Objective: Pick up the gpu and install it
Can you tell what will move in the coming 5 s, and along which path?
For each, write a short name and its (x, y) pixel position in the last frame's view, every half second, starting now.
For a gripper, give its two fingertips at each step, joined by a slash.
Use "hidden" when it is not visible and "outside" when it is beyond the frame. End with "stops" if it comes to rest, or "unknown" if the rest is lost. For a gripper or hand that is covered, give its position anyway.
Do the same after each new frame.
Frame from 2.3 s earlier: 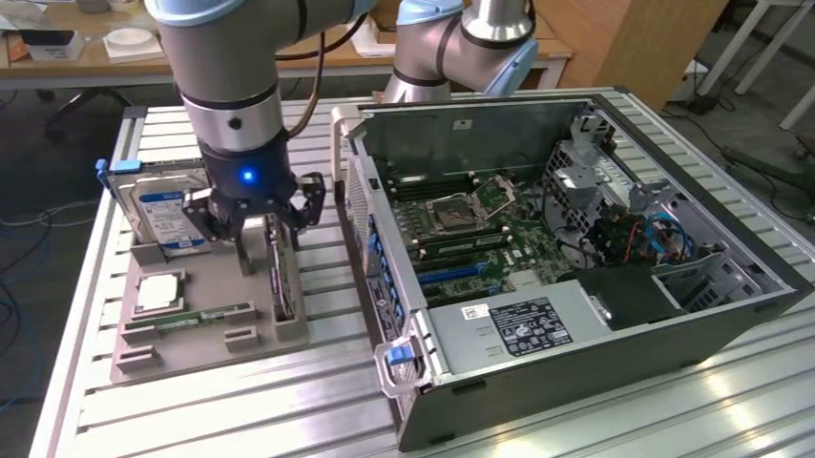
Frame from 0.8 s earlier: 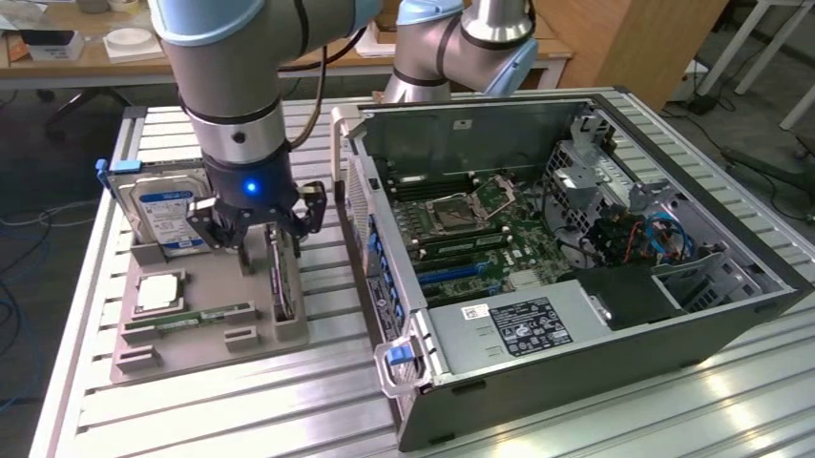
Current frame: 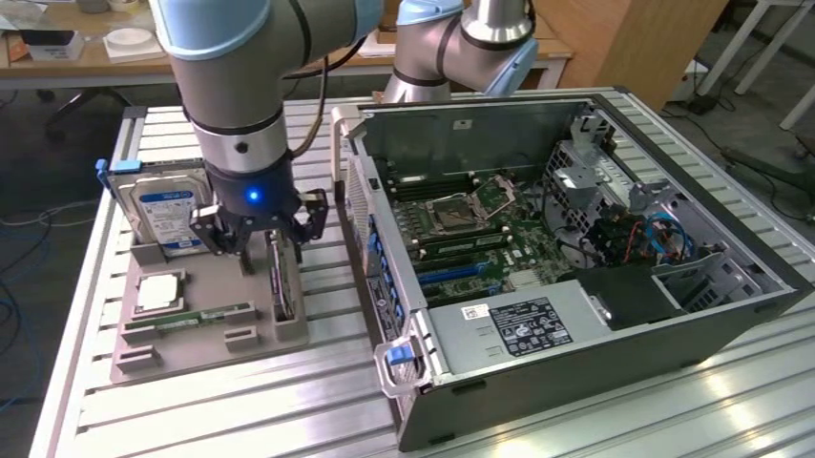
gripper: (297, 260)/(252, 267) (299, 262)/(254, 270) (300, 265)/(255, 273) (301, 266)/(256, 273) (300, 266)/(256, 273) (296, 268)/(261, 274) (292, 269)/(266, 273) stops

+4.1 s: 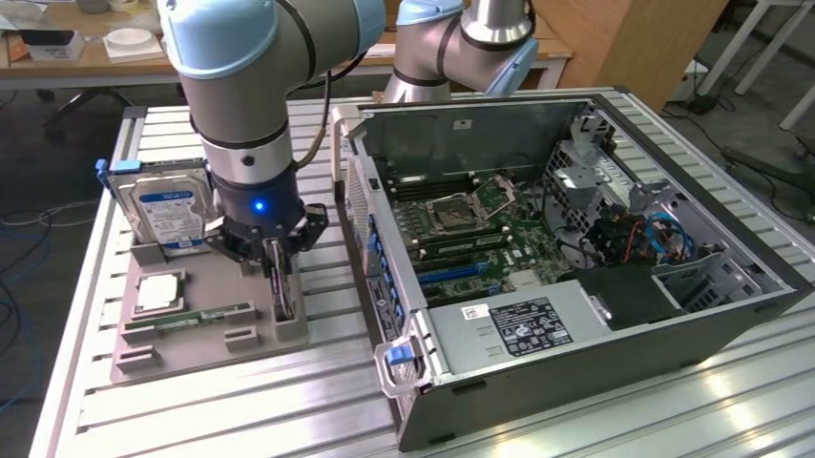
graphics card: (280, 272) (280, 272) (279, 272) (279, 271) (278, 266) (275, 257) (273, 249) (271, 241) (270, 235) (269, 230) (268, 225)
gripper: (289, 270)/(269, 273) (286, 270)/(272, 273) (286, 270)/(272, 273) (286, 270)/(272, 273) (285, 264)/(271, 266) (284, 257)/(269, 260) (282, 249)/(268, 251) (281, 240)/(266, 243) (279, 231)/(264, 233) (278, 226)/(262, 229) (277, 224)/(261, 226)

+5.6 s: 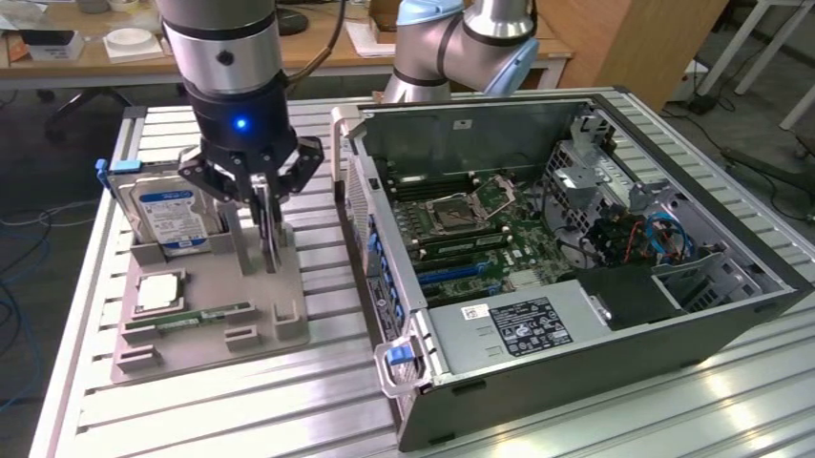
graphics card: (266, 219) (265, 212) (264, 205) (263, 198) (263, 191) (260, 183) (259, 174) (257, 170) (257, 166) (256, 162) (255, 159)
gripper: (276, 218)/(260, 220) (275, 210)/(259, 212) (273, 202)/(257, 204) (273, 196)/(256, 198) (271, 188)/(255, 190) (270, 179)/(253, 181) (268, 171)/(251, 173) stops

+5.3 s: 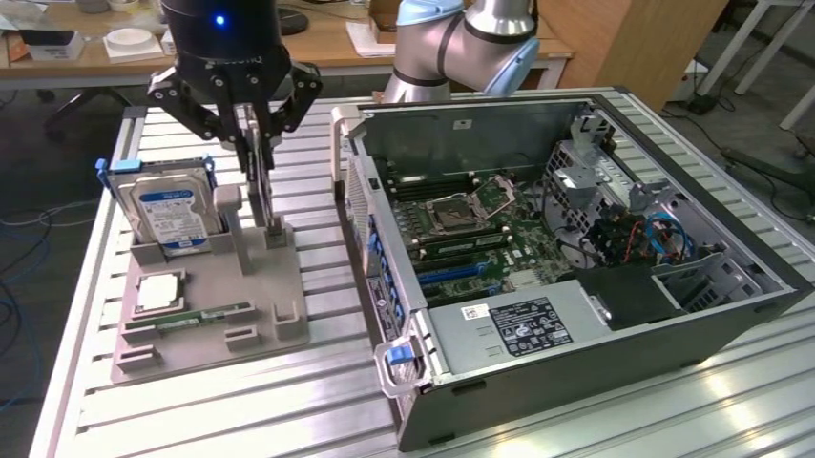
graphics card: (255, 156) (253, 149) (255, 143) (263, 139) (271, 134) (281, 132) (293, 132) (305, 131) (315, 131) (323, 130) (340, 130)
gripper: (267, 167)/(249, 169) (266, 162)/(248, 163) (265, 153)/(246, 155) (263, 144)/(244, 145) (264, 147)/(245, 148) (291, 147)/(272, 149) (301, 147)/(282, 149) (314, 146)/(296, 148) (322, 145)/(303, 147) (330, 145)/(312, 147) (345, 144)/(327, 146)

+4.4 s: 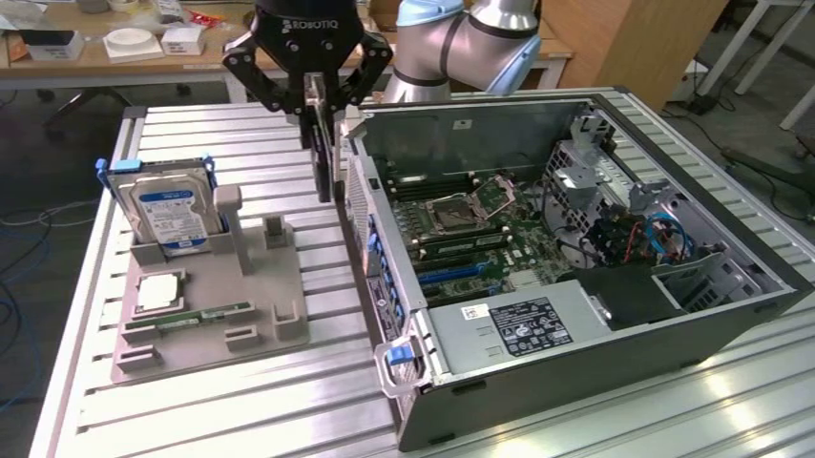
graphics card: (320, 130) (336, 130) (351, 130) (362, 129) (373, 129) (384, 129) (395, 129) (407, 129) (419, 129) (429, 128) (435, 127)
gripper: (327, 145)/(309, 147) (342, 144)/(324, 146) (355, 143)/(338, 145) (367, 143)/(351, 144) (374, 143)/(358, 144) (383, 142)/(367, 144) (395, 141)/(378, 143) (406, 140)/(390, 142) (418, 139)/(402, 141) (426, 139)/(410, 140) (432, 138)/(417, 140)

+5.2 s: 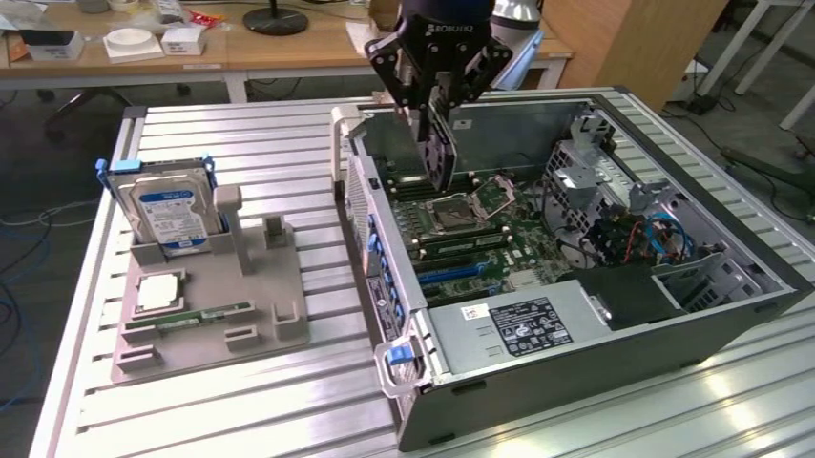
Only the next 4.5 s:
graphics card: (438, 127) (442, 127) (443, 127) (444, 127) (446, 127) (455, 127) (463, 127) (468, 127) stops
gripper: (435, 138)/(419, 140) (440, 138)/(424, 139) (440, 138)/(425, 139) (440, 138)/(425, 139) (441, 138)/(425, 139) (450, 137)/(435, 138) (459, 136)/(444, 138) (463, 136)/(448, 137) stops

